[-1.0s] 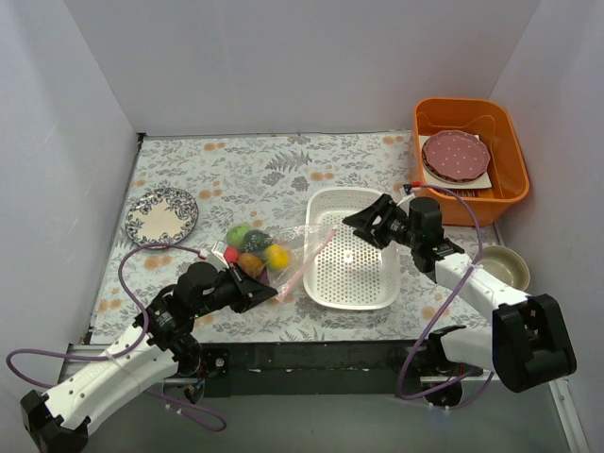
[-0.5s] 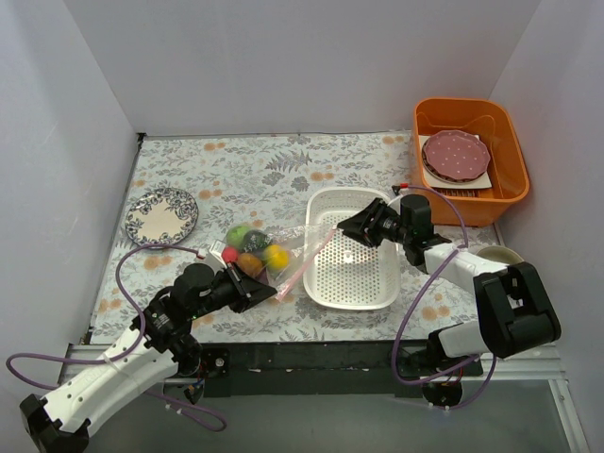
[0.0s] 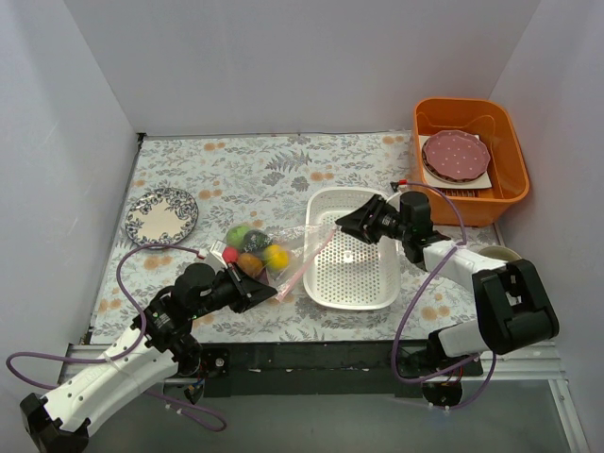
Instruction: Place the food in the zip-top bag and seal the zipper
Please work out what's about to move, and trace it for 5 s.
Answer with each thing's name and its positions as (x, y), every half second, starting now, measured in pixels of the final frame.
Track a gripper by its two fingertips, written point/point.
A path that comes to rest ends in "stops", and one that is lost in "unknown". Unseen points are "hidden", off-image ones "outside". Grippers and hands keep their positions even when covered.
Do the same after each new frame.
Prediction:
robot's left gripper: (275, 290)/(276, 290) (276, 290)/(276, 289) (276, 290)/(276, 289) (274, 290)/(275, 290) (273, 292)/(274, 291) (276, 291)/(276, 290) (292, 277)/(292, 277) (303, 263)/(309, 259) (282, 252)/(305, 244) (254, 226)/(287, 223) (207, 210)/(236, 196)
robot's right gripper: (337, 220)/(342, 227) (335, 220)/(339, 226) (333, 226)/(335, 230) (332, 226)/(333, 228) (331, 224)/(332, 225) (333, 212)/(339, 219) (345, 223)/(353, 229) (361, 221)/(372, 228) (367, 234)/(387, 243) (386, 227)/(412, 234) (393, 231)/(421, 236)

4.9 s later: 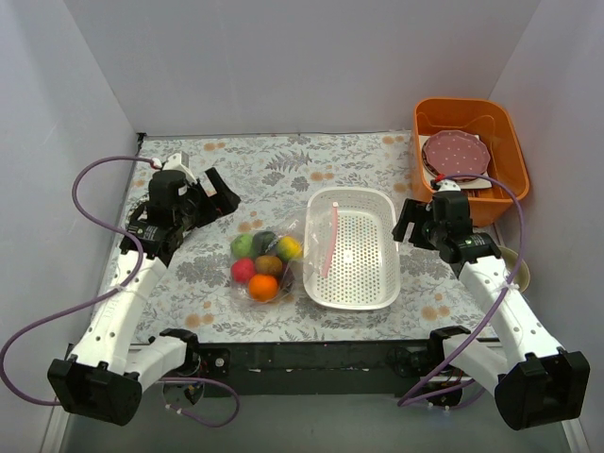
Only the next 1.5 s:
robot's left gripper: (209, 211)/(239, 198) (207, 206)/(236, 193) (210, 201)/(238, 187) (209, 198)/(238, 184)

